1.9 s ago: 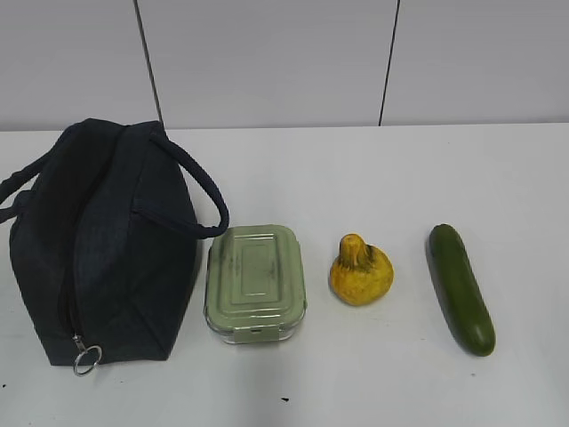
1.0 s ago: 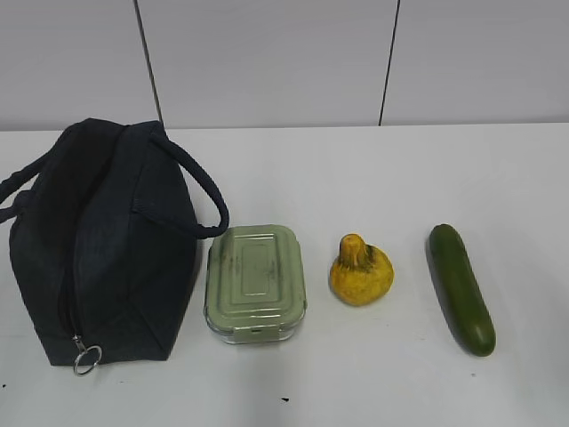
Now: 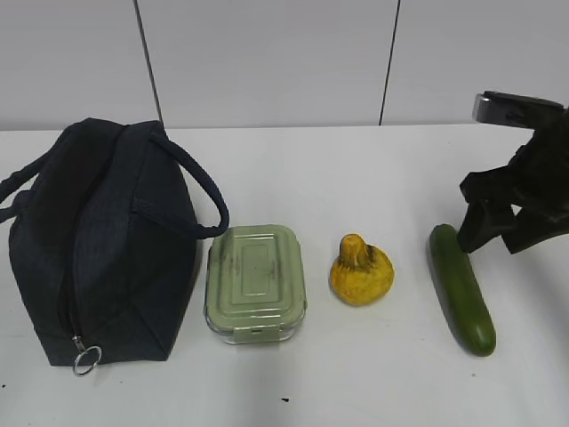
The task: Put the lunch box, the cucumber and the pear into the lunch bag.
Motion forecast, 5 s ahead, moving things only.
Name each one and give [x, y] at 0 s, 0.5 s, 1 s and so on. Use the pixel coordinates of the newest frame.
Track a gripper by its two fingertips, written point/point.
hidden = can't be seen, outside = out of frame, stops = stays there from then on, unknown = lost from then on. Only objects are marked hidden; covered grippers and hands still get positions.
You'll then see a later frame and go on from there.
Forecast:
green cucumber: [461, 290] [461, 290] [462, 290] [467, 290] [471, 244] [463, 187] [419, 159] [329, 148] [245, 111] [142, 122] [82, 156]
robot's left gripper: outside outside outside outside outside outside outside outside [21, 254]/[51, 243] [46, 254]/[47, 253] [55, 249]/[56, 249]
robot's right gripper: [465, 247]/[505, 247] [433, 260]/[475, 257] [433, 293]/[475, 290] [438, 293]/[468, 290] [439, 251]/[469, 247] [436, 182]/[468, 182] [391, 152]/[420, 157] [299, 153]/[329, 159] [207, 95]/[237, 111] [121, 92]/[153, 110] [58, 138]/[90, 153]

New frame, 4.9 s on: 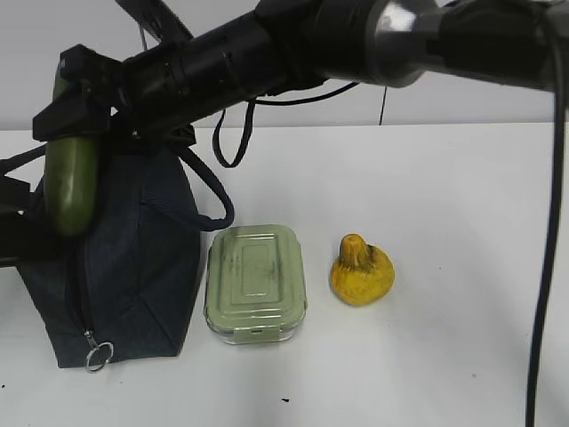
yellow pear: [361, 271] [361, 271] [361, 271] [361, 271] [361, 271] [361, 271] [361, 271] [361, 271] [358, 268] [336, 192] [221, 115]
green cucumber: [72, 146] [115, 190] [96, 203] hidden hidden hidden hidden hidden hidden hidden hidden
robot's right gripper: [51, 122]/[85, 138] [92, 185]/[125, 192] [74, 186]/[116, 196] [97, 144]/[144, 147] [225, 89]/[266, 74] [335, 132]/[374, 109] [354, 221]/[392, 198] [334, 264]/[369, 242] [344, 259]/[360, 247] [333, 195]/[348, 185] [232, 89]/[251, 86]

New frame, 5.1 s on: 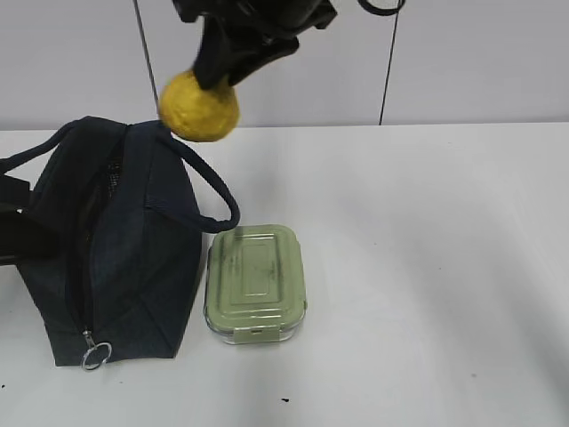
yellow pear: [199, 103] [164, 149] [130, 196] hidden hidden hidden hidden hidden hidden hidden hidden
robot's right gripper: [207, 76]/[226, 76] [110, 116]/[130, 115] [122, 155]/[151, 150] [127, 145]/[166, 137] [224, 138]/[259, 127] [296, 95]/[332, 92] [328, 204]/[359, 203] [304, 265]/[328, 271] [299, 257]/[323, 263] [284, 258]/[317, 272] [277, 264]/[307, 279]

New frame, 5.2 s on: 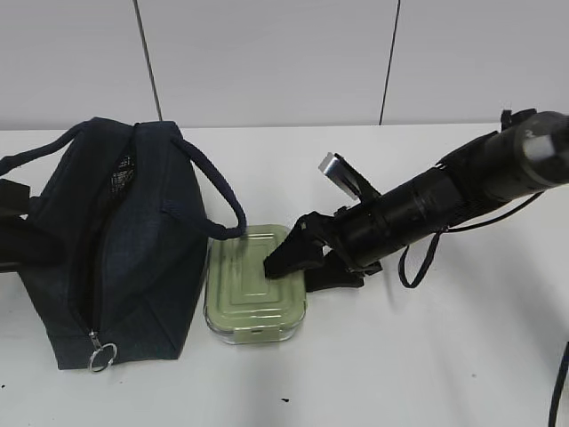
green-lidded lunch box: [255, 283] [251, 285] [271, 284] [283, 275] [289, 254] [287, 209] [282, 157] [277, 104] [272, 72] [244, 62] [123, 94]
robot's right gripper: [270, 268]/[299, 282] [265, 271]/[284, 281] [289, 265]/[305, 276] [308, 256]/[323, 269] [307, 243]/[321, 256] [306, 189]/[320, 203] [303, 109]/[317, 126] [302, 81]/[315, 100] [300, 51]/[313, 72] [279, 44]/[294, 67] [157, 67]/[180, 90]

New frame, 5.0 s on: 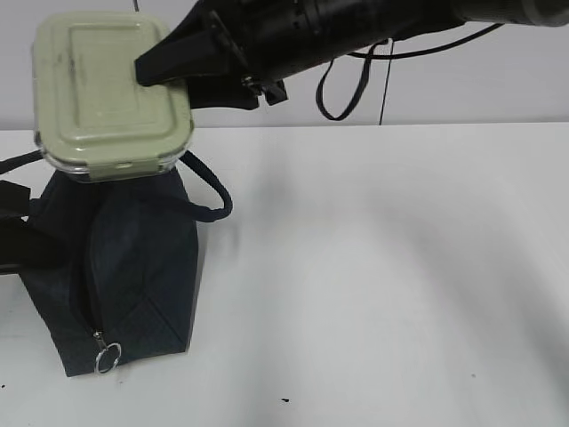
dark blue lunch bag: [114, 248] [114, 248] [120, 250] [125, 247] [124, 245] [123, 244] [123, 244] [131, 238] [155, 225] [241, 210] [276, 228]
green-lidded lunch box: [113, 96] [90, 110] [135, 170] [147, 206] [137, 220] [124, 230] [117, 236] [126, 231] [152, 221] [234, 205] [269, 223]
yellow pear: hidden hidden [147, 261] [147, 264] [151, 257] [156, 247] [159, 242] [159, 242] hidden hidden hidden
robot's left gripper: [59, 257]/[60, 257] [59, 257]/[60, 257] [59, 257]/[60, 257] [60, 254]/[61, 253] [62, 250]/[62, 249] [61, 249]/[62, 248] [61, 249]/[62, 248] [61, 248]/[62, 248] [98, 218]/[99, 217] [191, 195]/[192, 195] [223, 223]/[224, 222]
robot's right gripper: [149, 66]/[173, 89] [123, 86]/[148, 108] [156, 144]/[181, 159] [176, 188]/[203, 194] [148, 197]/[179, 206] [124, 143]/[164, 155] [181, 155]/[220, 156] [180, 191]/[193, 192] [231, 164]/[231, 164] [307, 136]/[307, 136] [350, 170]/[351, 170]

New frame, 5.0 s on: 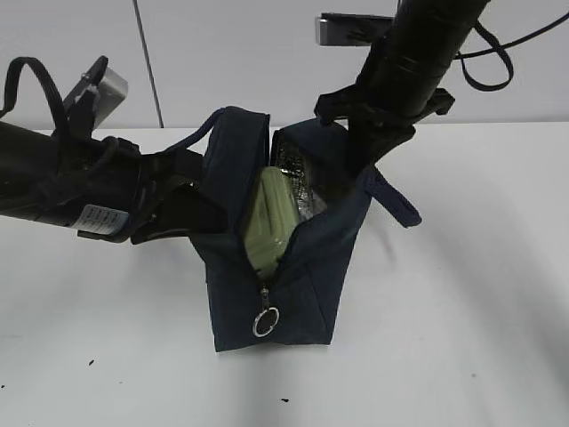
dark blue lunch bag: [276, 228] [277, 233] [276, 238] [275, 238] [271, 239] stops
green-lidded lunch box: [269, 223] [272, 228] [274, 234] [273, 236] [270, 236] [269, 239] [269, 241] [267, 240] [260, 238] stops
robot's left gripper: [223, 223]/[224, 223] [215, 224]/[240, 213] [222, 242]/[246, 242] [200, 272]/[221, 287] [197, 263]/[217, 280] [208, 270]/[209, 271] [212, 277]/[212, 278] [207, 274]/[208, 275] [204, 258]/[205, 259] [205, 257]/[206, 257] [206, 261]/[207, 262]
robot's right gripper: [354, 169]/[355, 169] [331, 171]/[353, 168] [311, 170]/[343, 166] [318, 112]/[351, 108] [319, 173]/[350, 166] [317, 316]/[333, 289] [337, 403]/[348, 365] [326, 356]/[336, 313] [297, 352]/[307, 314] [279, 372]/[289, 337] [265, 371]/[276, 337]

